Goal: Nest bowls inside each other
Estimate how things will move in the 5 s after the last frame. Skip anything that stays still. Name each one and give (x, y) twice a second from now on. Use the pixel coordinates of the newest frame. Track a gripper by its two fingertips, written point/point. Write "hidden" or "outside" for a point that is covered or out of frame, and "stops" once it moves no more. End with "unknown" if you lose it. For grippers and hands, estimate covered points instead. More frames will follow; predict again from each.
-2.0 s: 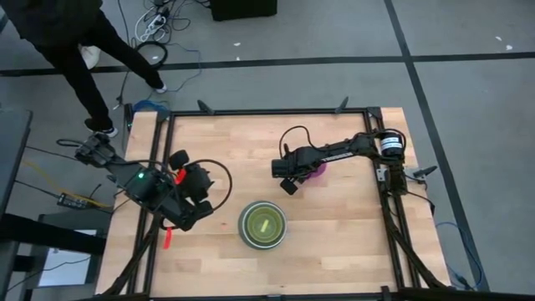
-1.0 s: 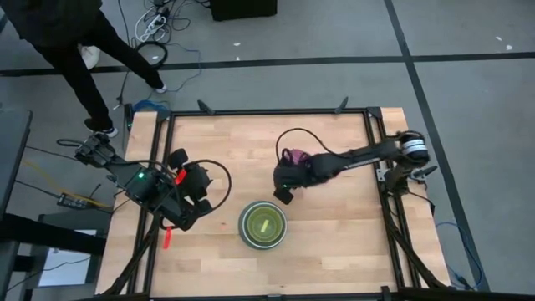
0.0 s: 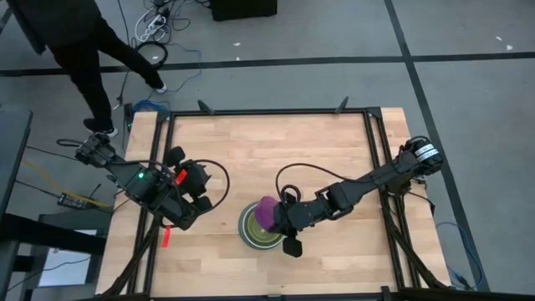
purple bowl: (269, 213) (269, 220) (265, 223) stops
robot's left gripper: (206, 166)/(210, 175) (206, 166)/(210, 175) (206, 166)/(210, 175) (206, 167)/(210, 175) (200, 162)/(206, 171) (173, 133)/(180, 143) (149, 101)/(155, 109) (164, 120)/(171, 127) (161, 107)/(170, 111) (157, 106)/(166, 108) (146, 107)/(155, 109)
robot's right gripper: (269, 232)/(269, 232) (268, 237)/(268, 235) (268, 239)/(268, 233) (263, 241)/(263, 236) (264, 241)/(261, 236) (307, 156)/(304, 150) (331, 149)/(328, 143) (320, 151)/(318, 144) (311, 151)/(309, 145) (303, 152)/(301, 147) (346, 160)/(344, 154)

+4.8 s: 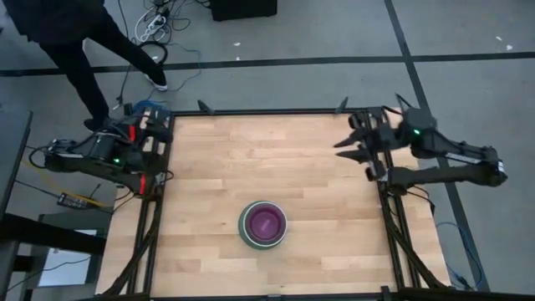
robot's left gripper: (146, 106)/(156, 108) (160, 120)/(168, 122) (168, 129)/(175, 131) (175, 131)/(182, 134) (131, 99)/(138, 100) (111, 102)/(119, 101) (106, 116)/(114, 115) (122, 117)/(129, 117) (138, 117)/(145, 118) (165, 124)/(171, 125) (191, 137)/(196, 142)
robot's right gripper: (335, 153)/(333, 147) (344, 168)/(342, 163) (333, 173)/(332, 168) (334, 173)/(332, 168) (349, 160)/(347, 155) (370, 152)/(369, 147) (369, 153)/(367, 148) (363, 157)/(362, 152) (347, 166)/(345, 162) stops

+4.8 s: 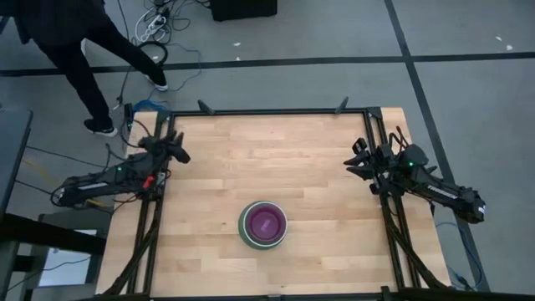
robot's left gripper: (177, 131)/(183, 133) (205, 155)/(208, 163) (209, 174)/(209, 182) (210, 171)/(210, 180) stops
robot's right gripper: (347, 168)/(345, 164) (346, 168)/(343, 164) (346, 174)/(344, 170) (340, 181)/(338, 176) (339, 179)/(337, 175) (342, 187)/(340, 183) (336, 188)/(334, 184) stops

